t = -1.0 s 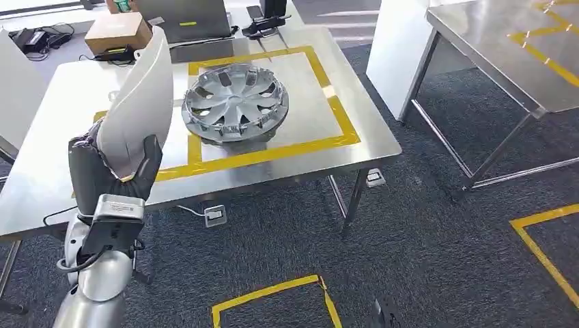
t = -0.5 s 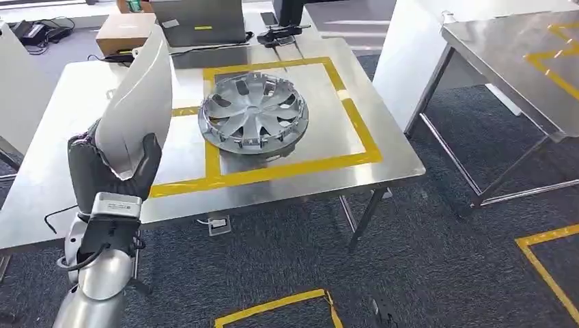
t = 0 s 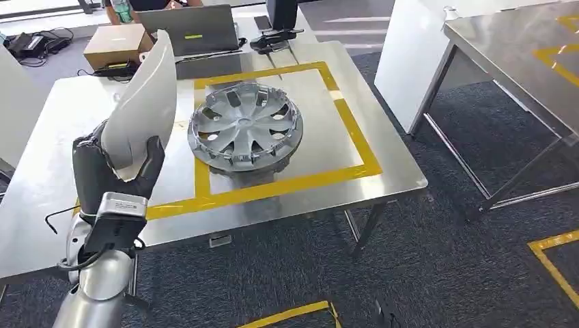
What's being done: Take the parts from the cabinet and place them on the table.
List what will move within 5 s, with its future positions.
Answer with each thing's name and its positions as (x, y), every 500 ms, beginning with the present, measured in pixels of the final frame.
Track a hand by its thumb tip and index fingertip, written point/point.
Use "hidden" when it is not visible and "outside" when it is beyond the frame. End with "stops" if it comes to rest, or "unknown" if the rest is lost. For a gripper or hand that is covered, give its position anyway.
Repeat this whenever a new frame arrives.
white curved plastic part: (140, 108) (115, 130) (90, 152) (106, 167) (115, 175) (122, 184) (122, 186) (119, 177) (122, 161) (111, 144) (113, 127)
left robot hand: (155, 139)/(107, 123) (126, 150)/(94, 134) (97, 162)/(81, 144) (118, 175)/(106, 156) (128, 183)/(112, 151) (134, 168)/(100, 112) (129, 112)/(77, 43) (129, 123)/(81, 55) (129, 130)/(83, 63) (146, 157)/(111, 99) (135, 196)/(100, 155)

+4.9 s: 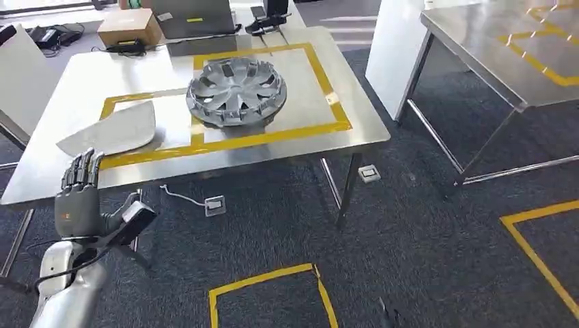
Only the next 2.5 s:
white curved plastic part: (113, 130) (111, 111) (115, 90) (139, 68) (139, 61) (147, 57)

